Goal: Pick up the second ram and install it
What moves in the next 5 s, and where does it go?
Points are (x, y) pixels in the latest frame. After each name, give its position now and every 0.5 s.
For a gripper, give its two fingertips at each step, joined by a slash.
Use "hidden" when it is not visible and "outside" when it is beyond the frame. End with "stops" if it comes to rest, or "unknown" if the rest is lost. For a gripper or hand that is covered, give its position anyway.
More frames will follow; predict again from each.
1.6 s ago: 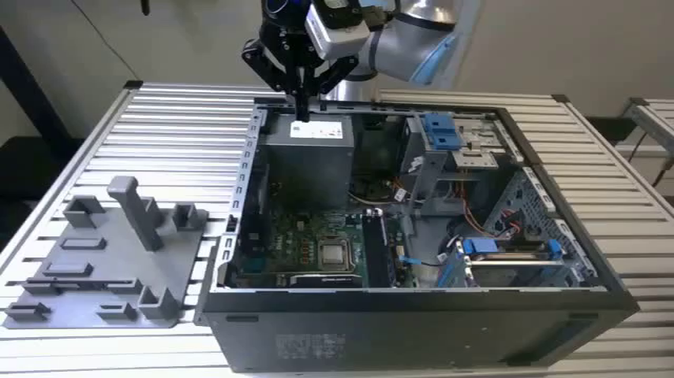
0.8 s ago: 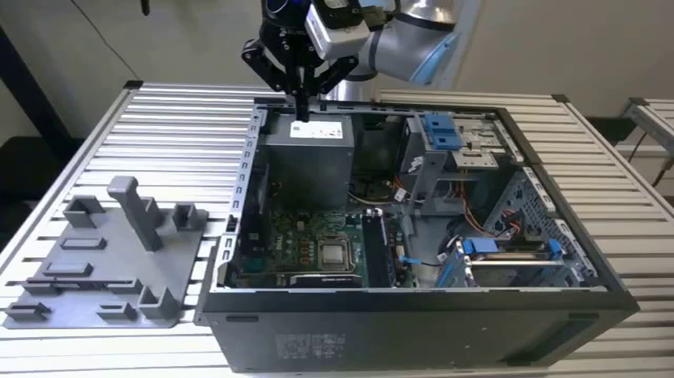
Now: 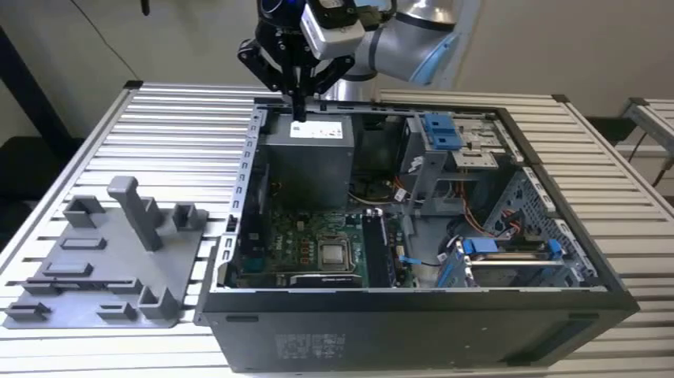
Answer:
gripper: (299, 117)/(298, 117) (292, 117)/(292, 117) (285, 117)/(285, 117) (279, 117)/(278, 117) (272, 118)/(272, 118) (264, 118)/(263, 118) (255, 118)/(255, 118) (247, 118)/(247, 118) (243, 119)/(243, 119) (237, 120)/(236, 120) (229, 120)/(228, 120)

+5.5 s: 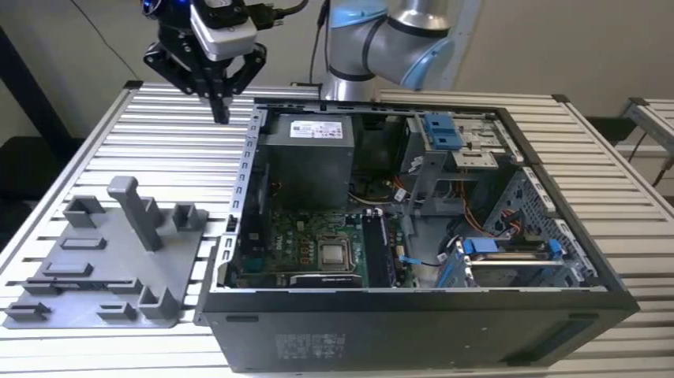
gripper: (221, 120)/(221, 120) (214, 121)/(213, 121) (206, 121)/(205, 121) (196, 122)/(195, 122) (186, 122)/(185, 122) (175, 123)/(175, 123) (165, 123)/(165, 123) (155, 123)/(154, 123) (144, 124)/(144, 124) (134, 124)/(134, 124) (125, 124)/(125, 124)

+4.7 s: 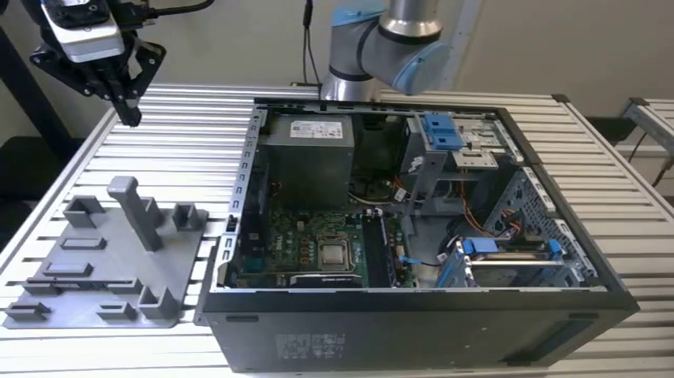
gripper: (131, 124)/(130, 124) (122, 124)/(122, 124) (114, 125)/(114, 125) (105, 125)/(104, 125) (94, 126)/(94, 126) (85, 126)/(84, 126) (76, 126)/(76, 127) (69, 127)/(68, 127) (61, 127)/(61, 127) (56, 127)/(55, 127) (55, 127)/(54, 127)

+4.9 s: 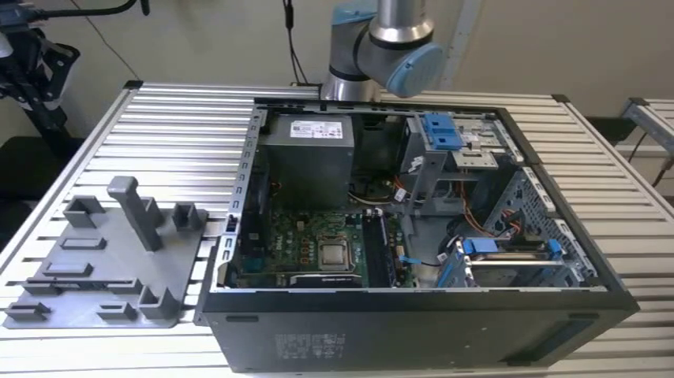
gripper: (55, 127)/(55, 127) (54, 128)/(54, 128) (50, 135)/(49, 135) (47, 140)/(46, 140) (43, 145)/(42, 145) (38, 152)/(38, 152) (33, 159)/(33, 159) (28, 166)/(27, 166) (22, 173)/(22, 173) (18, 179)/(17, 179) (17, 180)/(16, 180)

